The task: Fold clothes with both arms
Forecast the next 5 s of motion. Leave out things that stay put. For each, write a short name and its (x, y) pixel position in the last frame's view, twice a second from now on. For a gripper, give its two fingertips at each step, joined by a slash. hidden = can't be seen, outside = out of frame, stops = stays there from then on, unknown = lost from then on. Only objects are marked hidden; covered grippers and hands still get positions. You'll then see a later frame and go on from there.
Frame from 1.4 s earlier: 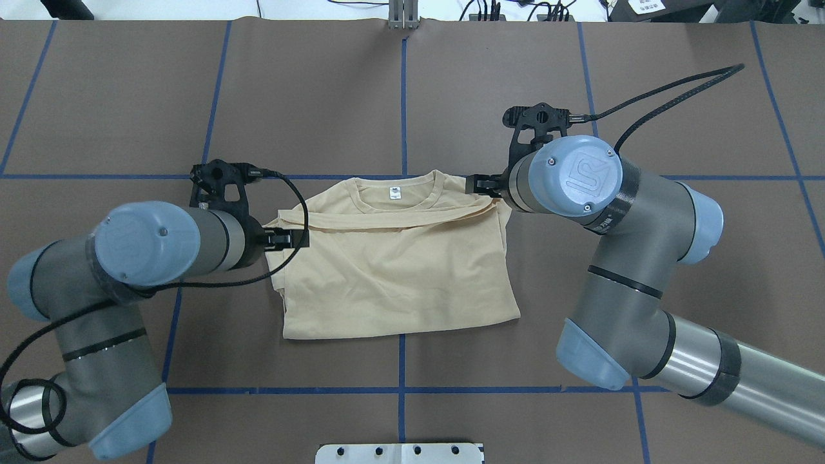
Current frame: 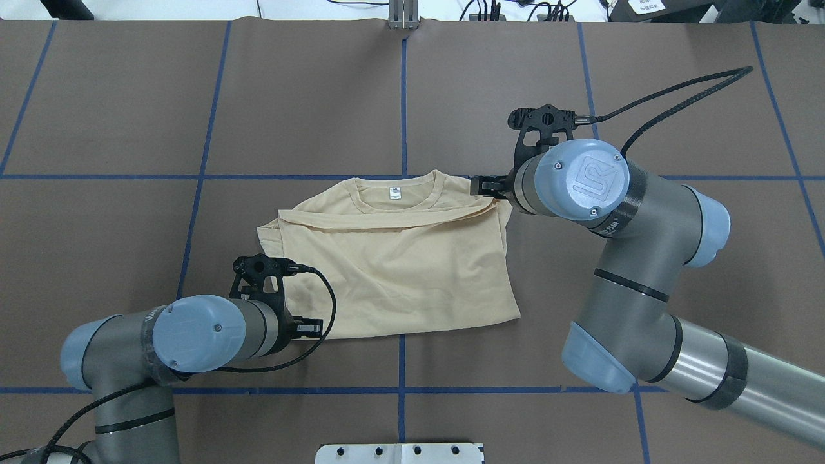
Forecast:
cream T-shirt: (396, 258) (396, 258) (396, 258) (389, 251) (364, 226) (339, 201) (326, 189) stops
robot's left gripper: (286, 325)/(312, 326) (287, 324)/(310, 326) (296, 325)/(297, 325) (279, 299)/(280, 299) (235, 211)/(236, 211) (267, 110)/(267, 110) (295, 79)/(296, 79) (251, 70)/(288, 80) (192, 86)/(235, 102) (186, 89)/(229, 105) (186, 89)/(229, 105)
robot's right gripper: (486, 190)/(537, 192) (485, 191)/(536, 193) (484, 192)/(536, 194) (483, 194)/(534, 196) (480, 198)/(531, 201) (474, 202)/(525, 204) (472, 205)/(523, 207) (457, 212)/(508, 215) (406, 206)/(453, 219) (379, 211)/(419, 226) (384, 226)/(407, 234)

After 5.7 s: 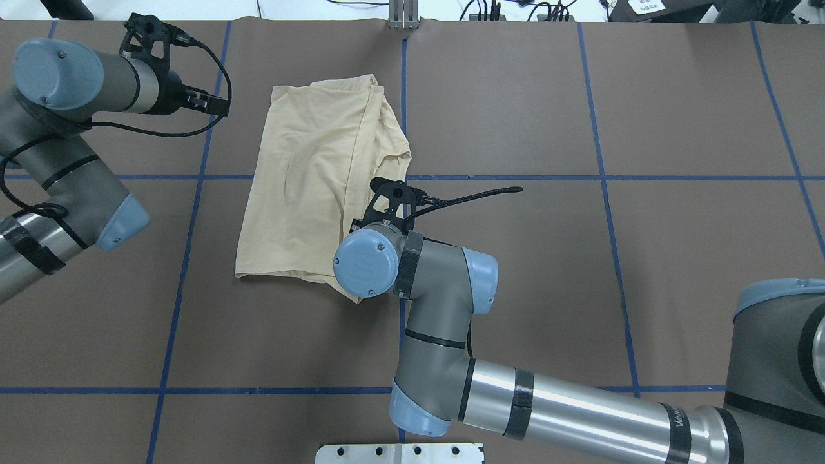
cream T-shirt: (325, 189) (334, 194) (364, 214) (379, 223) stops
robot's right gripper: (386, 230)/(400, 234) (413, 237)/(414, 237) (453, 256)/(454, 256) (462, 267)/(464, 267) (423, 259)/(463, 263) (401, 262)/(453, 260) (388, 249)/(438, 236) (392, 271)/(440, 259) (398, 294)/(445, 280) (408, 290)/(450, 274) (425, 285)/(462, 268)

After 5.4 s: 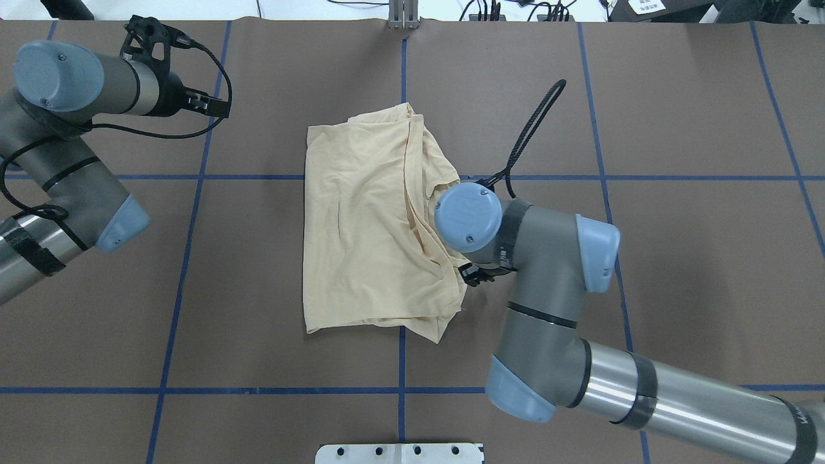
robot's right gripper: (490, 277)/(526, 257) (477, 264)/(519, 242) (399, 227)/(445, 210) (401, 221)/(439, 208) (407, 222)/(432, 213) (419, 221)/(419, 221) (453, 233)/(454, 232) (448, 224)/(484, 212) (428, 186)/(472, 174) (440, 169)/(482, 157) (458, 152)/(500, 139)

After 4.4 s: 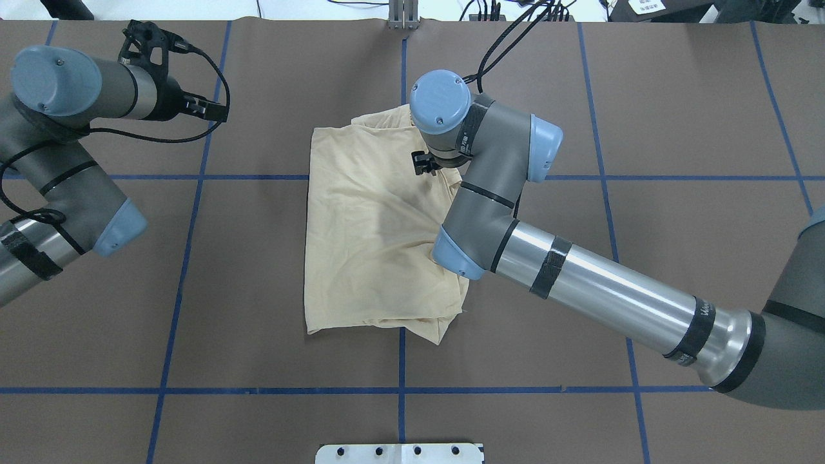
robot's left gripper: (184, 96)/(227, 112) (184, 96)/(227, 111) (202, 104)/(245, 115) (260, 190)/(306, 190) (296, 283)/(342, 279) (295, 303)/(323, 301) (299, 311)/(319, 310) (304, 319)/(322, 318) (308, 322)/(322, 322) (311, 322)/(315, 322) (314, 322)/(315, 322)
robot's right gripper: (435, 172)/(477, 160) (455, 159)/(497, 146) (454, 143)/(500, 132) (449, 201)/(498, 194) (443, 260)/(495, 254) (443, 267)/(495, 260) (444, 270)/(496, 263) (444, 270)/(496, 263) (444, 271)/(495, 264) (444, 273)/(496, 266) (440, 292)/(490, 288)

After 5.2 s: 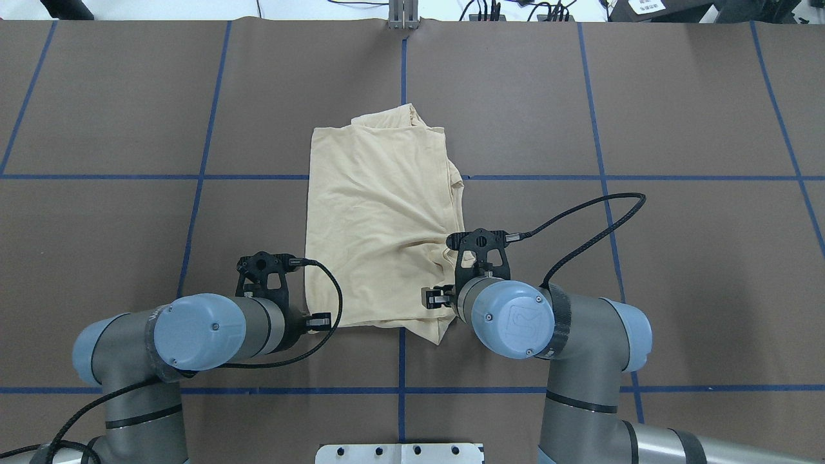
cream T-shirt: (385, 224) (385, 224) (385, 224) (385, 224) (385, 224) (387, 225) (395, 256) (403, 282) (401, 265) (397, 243) (398, 233)
robot's left gripper: (314, 321)/(315, 321) (313, 321)/(314, 321) (313, 321)/(313, 321) (312, 321)/(313, 321) (313, 321)/(314, 321) (316, 320)/(317, 320) (313, 335)/(314, 335) (312, 370)/(312, 370) (329, 301)/(330, 301) (318, 224)/(319, 224) (315, 191)/(316, 191)
robot's right gripper: (436, 293)/(483, 290) (439, 289)/(472, 287) (442, 290)/(472, 288) (446, 291)/(465, 289) (454, 291)/(455, 291) (452, 289)/(453, 289) (464, 319)/(465, 319) (478, 351)/(480, 351) (452, 277)/(454, 276) (446, 219)/(448, 219) (454, 189)/(455, 189)

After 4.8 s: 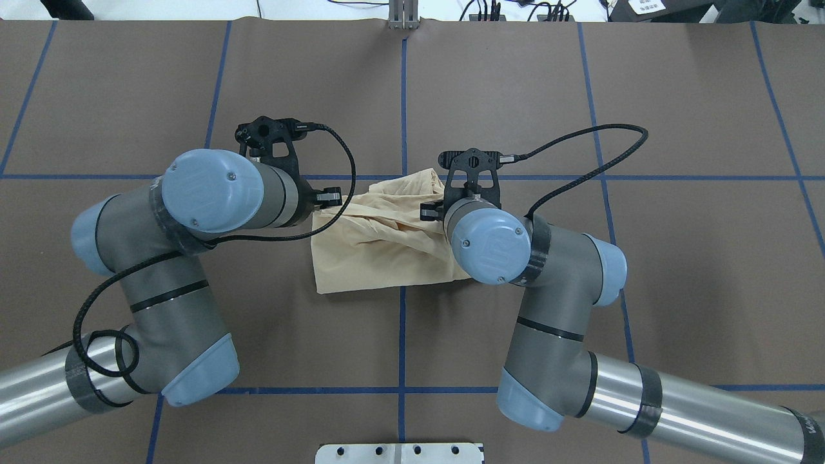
cream T-shirt: (396, 237) (400, 228) (401, 227) (401, 227) (401, 227) (401, 226) (402, 220) stops
robot's left gripper: (317, 200)/(318, 200) (310, 185)/(312, 185) (282, 161)/(320, 165) (234, 134)/(280, 147) (228, 132)/(274, 146) (227, 132)/(273, 146) (225, 133)/(272, 147) (225, 134)/(272, 147) (223, 136)/(269, 149) stops
robot's right gripper: (453, 200)/(454, 200) (455, 185)/(457, 185) (433, 175)/(464, 175) (388, 205)/(439, 206) (383, 235)/(429, 235) (383, 226)/(420, 226) (403, 180)/(433, 178) (404, 120)/(435, 117) (378, 142)/(419, 140) (387, 200)/(424, 200) (402, 192)/(436, 192)

